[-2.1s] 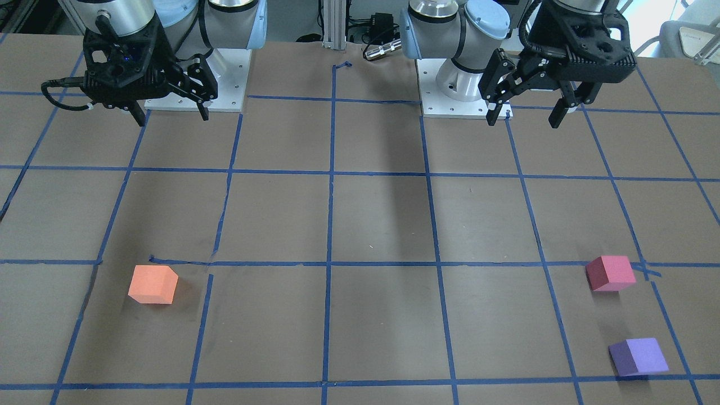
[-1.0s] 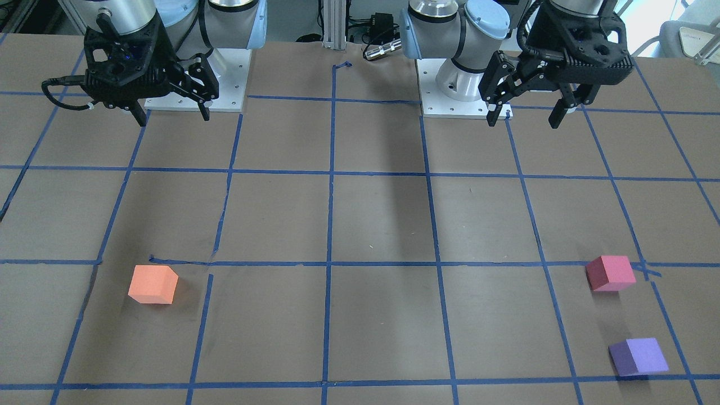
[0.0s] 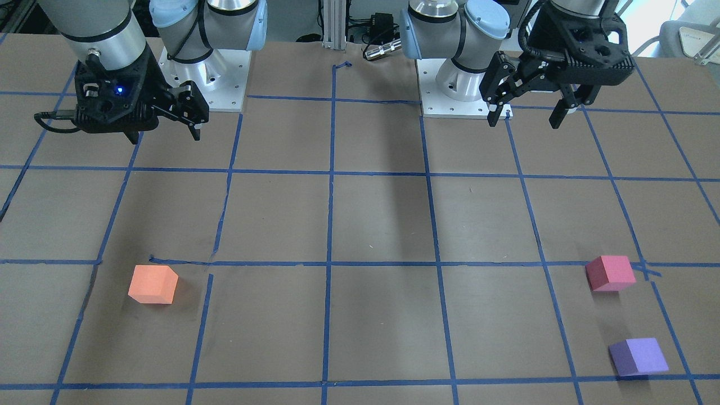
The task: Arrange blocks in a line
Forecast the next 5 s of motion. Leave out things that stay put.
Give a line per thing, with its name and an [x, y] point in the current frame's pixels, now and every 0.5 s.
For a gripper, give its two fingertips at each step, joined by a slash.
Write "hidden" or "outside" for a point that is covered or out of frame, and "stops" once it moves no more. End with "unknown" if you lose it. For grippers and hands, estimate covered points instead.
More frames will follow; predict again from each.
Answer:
orange block: [153, 285] [153, 285] [153, 285] [153, 285] [153, 285] [154, 283] [157, 279] [224, 285] [299, 293] [347, 296] [352, 293]
robot's right gripper: [196, 137]/[139, 141] [177, 194]/[121, 202] [162, 257]/[108, 267] [160, 285]/[111, 287] [169, 290]/[123, 289] [172, 289]/[134, 289] [171, 285]/[141, 285] [256, 275]/[225, 274] [329, 283]/[300, 286] [364, 294]/[338, 296] [372, 291]/[346, 293]

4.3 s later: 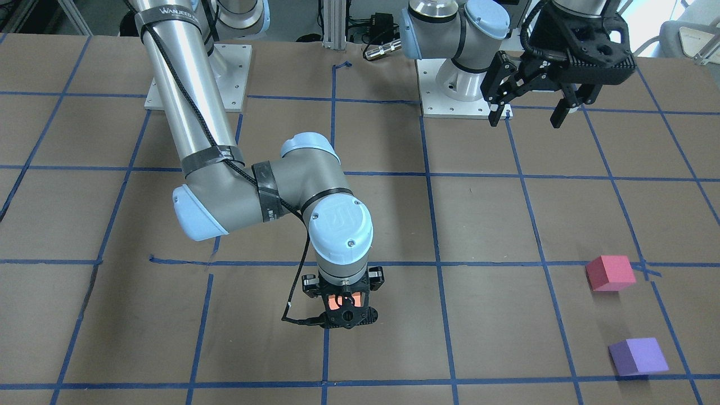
orange block: [345, 297] [351, 294] [356, 292] [361, 289] stops
robot's left gripper: [551, 126]/[494, 124] [550, 125]/[494, 124] [551, 125]/[494, 124] [549, 132]/[493, 130] [525, 154]/[474, 152] [502, 208]/[454, 205] [468, 253]/[420, 250] [419, 278]/[372, 280] [387, 286]/[343, 285] [379, 287]/[336, 285] [380, 291]/[339, 289]
robot's right gripper: [356, 291]/[328, 294] [370, 293]/[344, 295] [380, 289]/[340, 291] [363, 286]/[315, 287] [273, 254]/[218, 256] [235, 172]/[180, 172] [230, 160]/[176, 160] [218, 163]/[163, 164] [200, 158]/[145, 159] [198, 151]/[142, 151] [196, 140]/[139, 140]

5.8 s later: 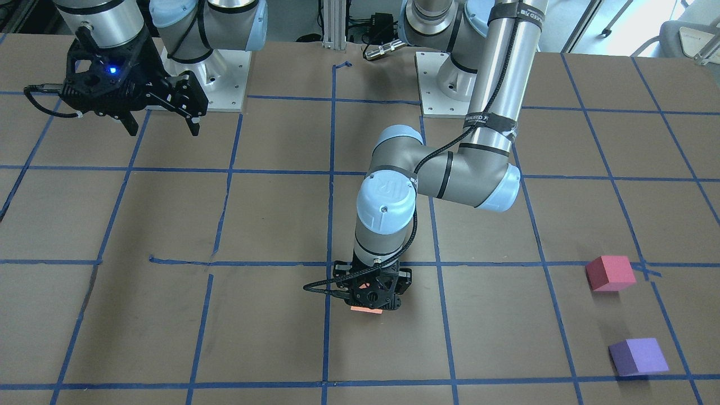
orange block: [367, 295] [455, 305] [539, 312] [603, 310] [628, 305] [644, 302] [637, 306] [629, 310] stops
robot's left gripper: [381, 297]/[355, 294] [452, 305]/[425, 305] [547, 309]/[521, 313] [616, 308]/[590, 311] [653, 299]/[627, 301] [653, 307]/[627, 308] [648, 314]/[622, 313] [638, 314]/[613, 313] stops

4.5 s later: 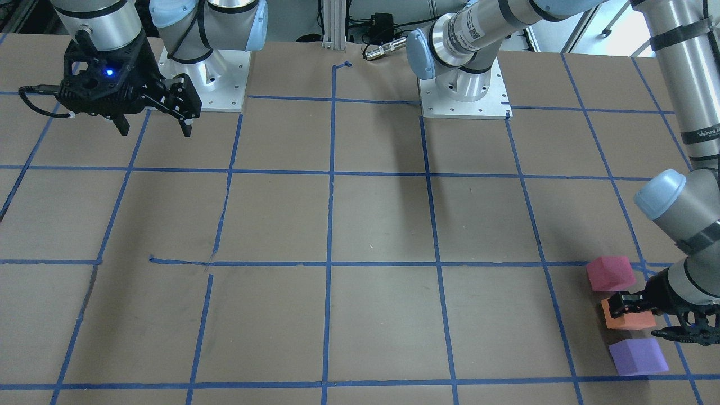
robot's left gripper: [636, 315]/[612, 315] [634, 316]/[610, 315] [637, 314]/[604, 313] [646, 308]/[605, 307] [651, 263]/[609, 262] [667, 189]/[620, 187] [648, 154]/[598, 156] [547, 156]/[496, 164] [503, 149]/[450, 152] [503, 127]/[448, 127] [509, 114]/[453, 114]
robot's right gripper: [186, 133]/[129, 132] [186, 133]/[129, 132] [186, 133]/[129, 131] [186, 133]/[129, 131] [186, 133]/[128, 131] [186, 134]/[129, 132] [186, 134]/[129, 132] [186, 134]/[129, 132] [186, 134]/[129, 132] [191, 127]/[134, 126] [199, 120]/[144, 121]

